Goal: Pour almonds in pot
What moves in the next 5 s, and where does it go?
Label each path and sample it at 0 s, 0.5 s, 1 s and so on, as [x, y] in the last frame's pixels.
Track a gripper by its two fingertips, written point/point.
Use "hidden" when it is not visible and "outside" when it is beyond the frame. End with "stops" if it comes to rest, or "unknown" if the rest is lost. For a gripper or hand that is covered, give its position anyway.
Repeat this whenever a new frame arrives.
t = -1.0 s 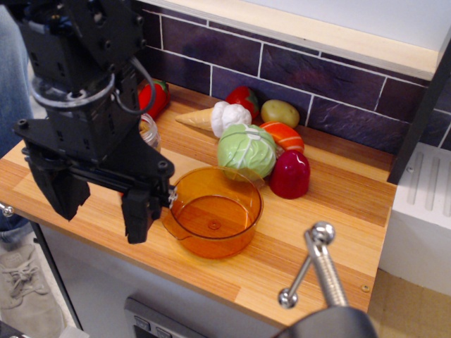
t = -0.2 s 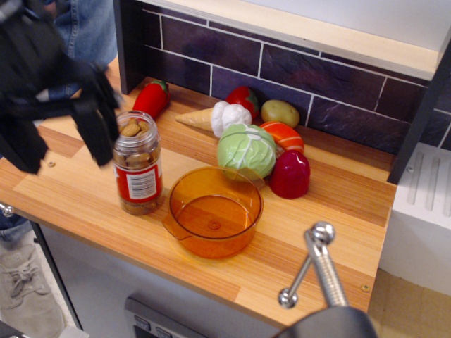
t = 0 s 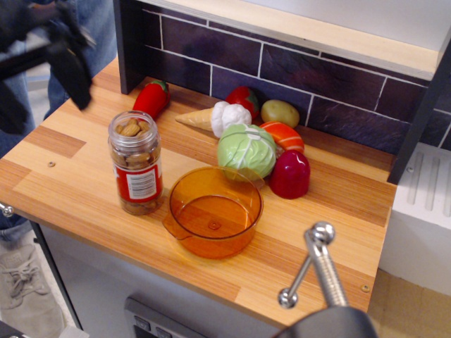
clear almond jar with red label: [137, 166] [137, 166] [137, 166] [138, 167] [140, 170] [147, 172] [140, 149] [164, 120] [187, 96] [196, 100] [213, 84]
brown almonds: [137, 168] [137, 168] [137, 168] [138, 168] [140, 171] [147, 173] [140, 150] [164, 122] [189, 99] [198, 109] [214, 100]
black robot gripper: [16, 132]/[83, 107] [21, 144]/[79, 113] [27, 155]/[75, 118] [77, 156]/[122, 123] [110, 177]/[156, 139] [122, 183]/[166, 147] [114, 159]/[156, 121] [142, 133]/[187, 105] [163, 110]/[216, 87] [170, 108]/[223, 90] [185, 93]/[237, 82]

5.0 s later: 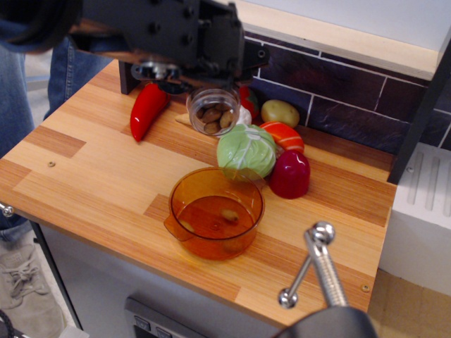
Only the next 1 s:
clear almond jar with red label: [213, 84] [226, 77] [234, 75]
brown almonds: [214, 100] [223, 96] [215, 222]
black robot gripper: [185, 93]/[237, 82] [202, 87]/[244, 73] [215, 87]/[250, 71]

